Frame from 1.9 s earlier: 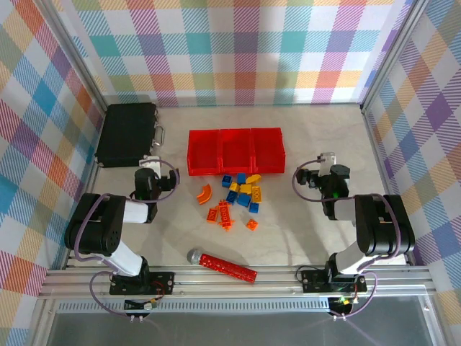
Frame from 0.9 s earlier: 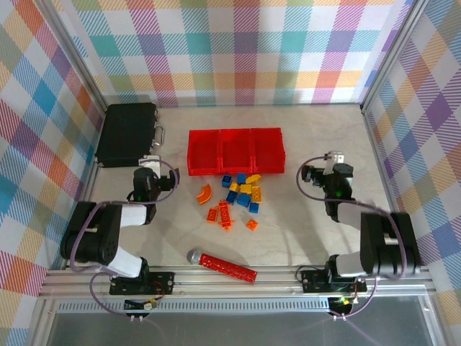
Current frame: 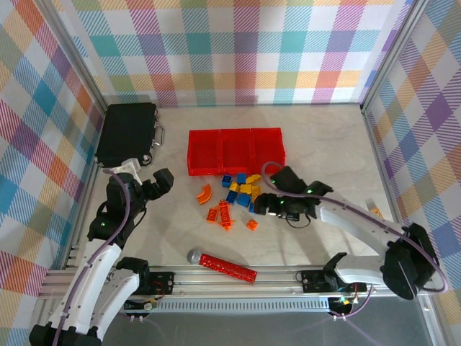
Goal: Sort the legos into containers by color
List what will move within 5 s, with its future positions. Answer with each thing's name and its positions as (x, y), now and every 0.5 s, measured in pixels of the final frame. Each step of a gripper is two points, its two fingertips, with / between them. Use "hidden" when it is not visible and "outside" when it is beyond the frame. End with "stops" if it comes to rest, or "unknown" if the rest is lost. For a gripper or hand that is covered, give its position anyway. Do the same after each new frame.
robot's left gripper: (145, 182)/(167, 172) (138, 190)/(161, 180) (122, 196)/(145, 186) (122, 197)/(144, 186) (123, 199)/(145, 187) (125, 200)/(146, 188) (125, 201)/(146, 189) (127, 202)/(148, 189) (141, 199)/(162, 188) (146, 200)/(167, 190) (147, 200)/(168, 190)
robot's right gripper: (258, 209)/(280, 213) (240, 229)/(258, 216) (243, 236)/(258, 221) (245, 236)/(257, 223) (246, 234)/(257, 222) (247, 231)/(256, 221) (248, 230)/(254, 224) (250, 207)/(256, 203) (268, 153)/(274, 151) (265, 149)/(271, 147) (264, 153)/(272, 150)

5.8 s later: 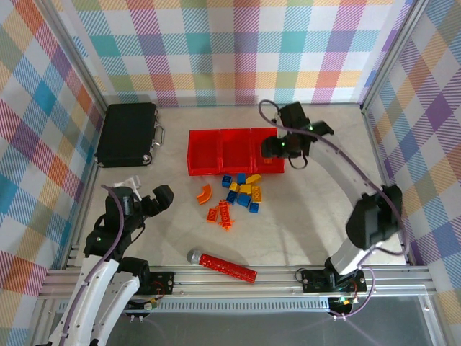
long orange lego chassis piece: (225, 215) (225, 215) (225, 215) (225, 215) (225, 216) (243, 190) (260, 165) (270, 150) (268, 150) (267, 151) (265, 153)
robot's left gripper: (147, 200)/(169, 190) (147, 195)/(168, 185) (145, 196)/(167, 186) (145, 196)/(166, 186) (145, 196)/(167, 186) (145, 196)/(167, 186) (145, 197)/(167, 186) (147, 193)/(169, 182) (146, 190)/(168, 178) (160, 175)/(181, 166) (168, 173)/(189, 167)
robot's right gripper: (264, 153)/(278, 152) (232, 211)/(250, 209) (217, 215)/(236, 212) (220, 217)/(236, 213) (222, 219)/(234, 215) (226, 215)/(234, 213) (245, 167)/(253, 165) (267, 141)/(274, 139) (259, 144)/(265, 142) (262, 147)/(269, 145) (258, 143)/(268, 141)

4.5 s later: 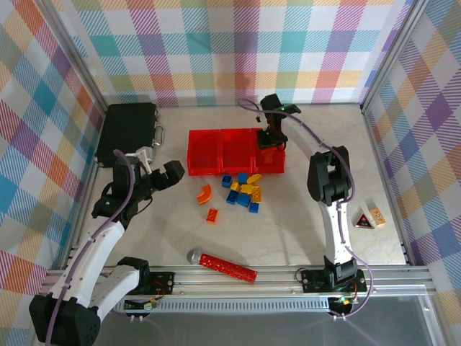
long yellow lego brick: (256, 194) (256, 194) (256, 194) (256, 194) (256, 194) (256, 194) (256, 194) (259, 195) (262, 178) (240, 153) (235, 153)
robot's left gripper: (161, 175)/(181, 166) (168, 173)/(189, 167) (171, 169)/(193, 166) (173, 176)/(195, 174) (169, 179)/(192, 177) (168, 182)/(191, 178) (169, 184)/(191, 179) (168, 184)/(191, 179) (171, 184)/(193, 180) (175, 184)/(197, 180) (176, 186)/(198, 181)
robot's right gripper: (262, 147)/(269, 145) (258, 143)/(268, 141) (260, 162)/(273, 164) (253, 190)/(266, 192) (253, 193)/(266, 194) (251, 195)/(264, 195) (252, 195)/(262, 195) (256, 194)/(263, 194) (259, 174)/(266, 173) (237, 152)/(243, 151) (229, 153)/(236, 152)

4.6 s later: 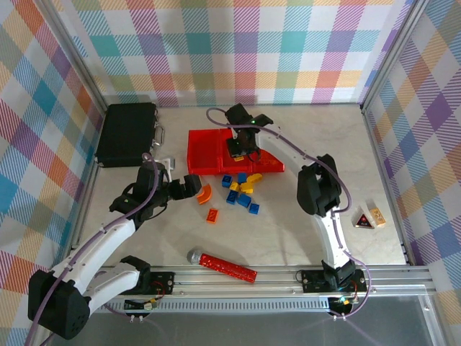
robot's left gripper: (175, 185)/(198, 181) (176, 186)/(198, 181) (176, 187)/(198, 183) (179, 189)/(202, 185) (188, 191)/(210, 190) (216, 195)/(239, 192) (236, 211)/(254, 205) (236, 206)/(252, 197) (236, 205)/(248, 198) (237, 203)/(244, 200) (246, 179)/(253, 176)
robot's right gripper: (235, 152)/(241, 151) (228, 154)/(237, 152) (225, 147)/(238, 145) (246, 153)/(261, 152) (264, 196)/(279, 198) (284, 180)/(302, 184) (281, 184)/(306, 188) (281, 188)/(306, 191) (282, 190)/(307, 193) (285, 192)/(309, 195) (291, 189)/(316, 192)

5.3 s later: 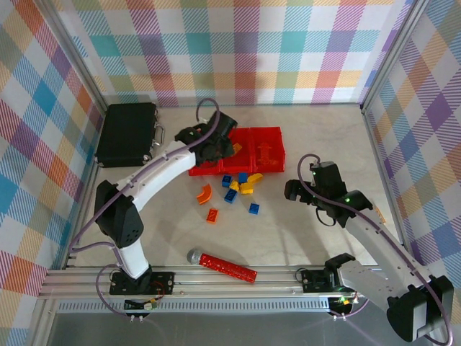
robot's left gripper: (218, 151)/(226, 149) (199, 149)/(207, 147) (198, 152)/(208, 150) (196, 150)/(212, 146) (180, 141)/(204, 136) (163, 175)/(188, 171) (161, 181)/(186, 177) (162, 181)/(186, 177) (159, 183)/(184, 178) (157, 185)/(182, 180) (150, 191)/(175, 183)
robot's right gripper: (291, 188)/(316, 192) (291, 188)/(317, 193) (293, 189)/(318, 195) (297, 189)/(323, 195) (286, 183)/(312, 190) (249, 195)/(275, 196) (246, 206)/(268, 209) (247, 206)/(264, 209) (250, 206)/(259, 208) (242, 191)/(249, 192) (211, 148)/(217, 147)

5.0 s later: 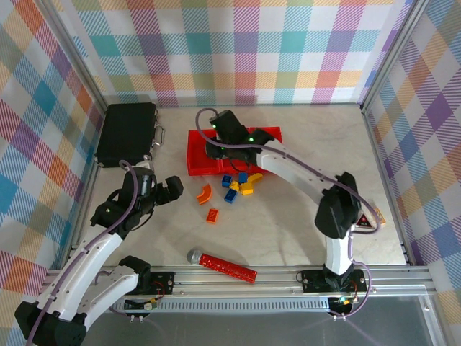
robot's left gripper: (150, 191)/(176, 183) (148, 201)/(172, 190) (147, 207)/(170, 195) (159, 204)/(182, 193) (187, 200)/(211, 198) (200, 207)/(222, 209) (205, 210)/(223, 213) (209, 214)/(217, 215) (232, 193)/(239, 193) (260, 147)/(266, 147) (259, 137)/(267, 136)
robot's right gripper: (211, 148)/(218, 147) (197, 156)/(202, 154) (194, 156)/(205, 151) (199, 144)/(219, 136) (249, 166)/(273, 163) (286, 170)/(312, 176) (291, 174)/(317, 183) (292, 177)/(318, 186) (295, 178)/(320, 188) (290, 189)/(313, 199) (293, 196)/(316, 205)

